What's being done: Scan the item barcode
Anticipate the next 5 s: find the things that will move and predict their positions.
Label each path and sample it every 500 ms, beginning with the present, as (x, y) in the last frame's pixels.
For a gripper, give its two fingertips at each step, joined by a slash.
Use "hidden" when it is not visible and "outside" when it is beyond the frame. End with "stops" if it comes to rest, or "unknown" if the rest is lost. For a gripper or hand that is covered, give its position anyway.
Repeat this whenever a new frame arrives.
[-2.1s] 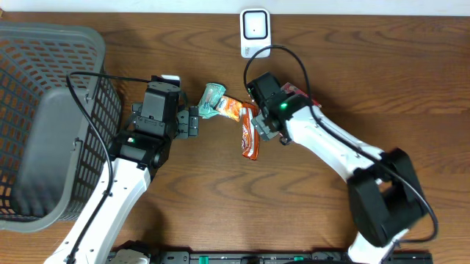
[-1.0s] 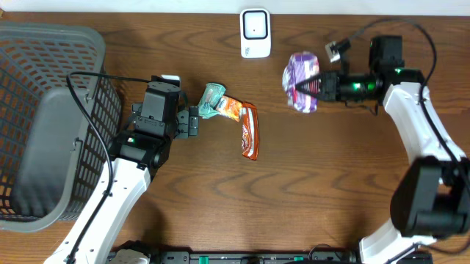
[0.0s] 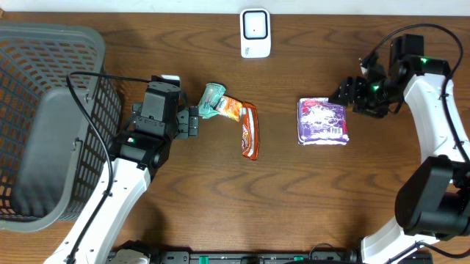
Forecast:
purple and pink pack: (322, 121) (322, 121) (322, 121) (309, 112) (296, 102) (302, 106) (320, 118) (334, 117) (327, 109) (312, 57) (256, 13)
right gripper: (335, 105)/(328, 99) (314, 111)/(309, 105) (285, 109)/(323, 103) (285, 104)/(308, 98) (285, 99)/(293, 93) (306, 102)/(304, 94) (342, 109)/(334, 100) (343, 102)/(339, 97) (325, 107)/(329, 102) (318, 61)/(321, 55) (256, 34)/(262, 18)

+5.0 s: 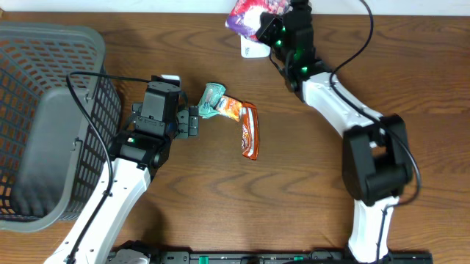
purple and pink pack: (256, 13) (292, 18) (344, 40) (396, 62) (407, 66) stops
long red-orange snack bar: (250, 131) (250, 131) (250, 131) (250, 131) (250, 131) (250, 131) (250, 131) (255, 130) (263, 120) (265, 125) (267, 133)
right gripper: (256, 34)/(262, 18) (292, 30)/(297, 18) (335, 34)/(333, 16) (379, 39)/(369, 14) (332, 74)/(325, 50) (262, 116)/(262, 96) (236, 136)/(253, 117) (243, 141)/(259, 126) (258, 128)/(264, 119) (263, 129)/(267, 122) (264, 136)/(268, 129)

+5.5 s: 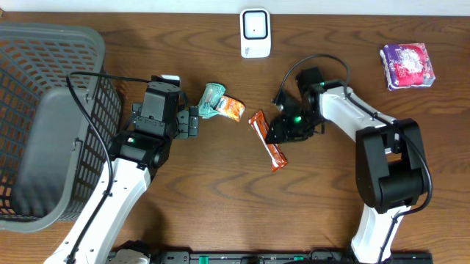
long red-orange snack bar: (268, 141) (269, 104) (270, 67) (272, 31) hidden (382, 87) (370, 91) (365, 92) stops
right gripper: (266, 142)/(270, 135) (265, 105)/(270, 99) (264, 69)/(270, 64) (263, 32)/(270, 28) (309, 35)/(317, 32) (370, 66)/(395, 68) (313, 76)/(333, 69) (251, 91)/(250, 71) (232, 99)/(229, 80) (234, 118)/(230, 99) (247, 133)/(241, 115)

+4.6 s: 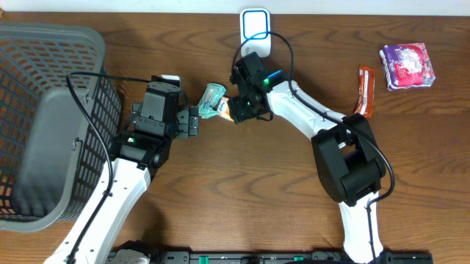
small orange packet: (230, 109) (233, 106) (234, 106) (234, 106) (234, 106) (234, 113) (240, 123) (245, 127) hidden hidden hidden
right gripper: (235, 121)/(231, 102) (249, 134)/(242, 118) (246, 120)/(242, 100) (247, 109)/(241, 88) (245, 106)/(235, 91) (241, 108)/(234, 100) (246, 119)/(241, 111) (249, 125)/(244, 118) (249, 96)/(248, 91) (252, 33)/(258, 29) (260, 32)/(266, 28)

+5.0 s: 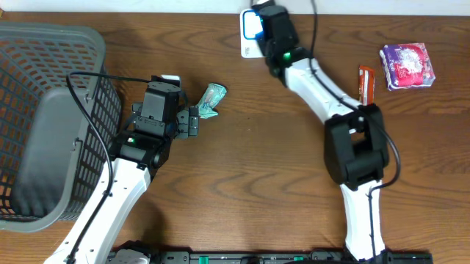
long red-orange snack bar: (365, 92) (365, 92) (379, 92) hidden hidden hidden (387, 92) hidden hidden hidden hidden
mint green packet: (211, 100) (211, 100) (211, 100) (211, 100) (211, 101) (211, 101) (225, 89) (261, 59) (256, 62) (258, 77) (264, 67)
right gripper: (261, 32)/(267, 28) (356, 67)/(363, 64) (356, 88)/(373, 86) (315, 70)/(321, 60) (263, 74)/(263, 61) (228, 94)/(235, 84) (221, 91)/(229, 84) (257, 54)/(256, 51) (252, 56)/(251, 53) (253, 72)/(253, 69) (260, 64)/(259, 60)

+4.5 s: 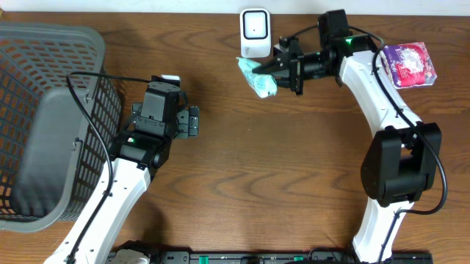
small orange packet: hidden hidden hidden hidden (374, 89) (374, 89) (379, 101) (383, 110) stops
mint green packet: (258, 77) (264, 67) (271, 57) (271, 42) (261, 19) (256, 11) (315, 38) (363, 60) stops
right gripper: (253, 72)/(253, 69) (260, 64)/(259, 60) (266, 56)/(265, 52) (265, 45)/(266, 39) (255, 30)/(258, 21) (251, 23)/(258, 18) (309, 36)/(333, 36) (361, 48)/(398, 56) (373, 100)/(408, 118) (363, 176)/(402, 189) (358, 159)/(405, 166)

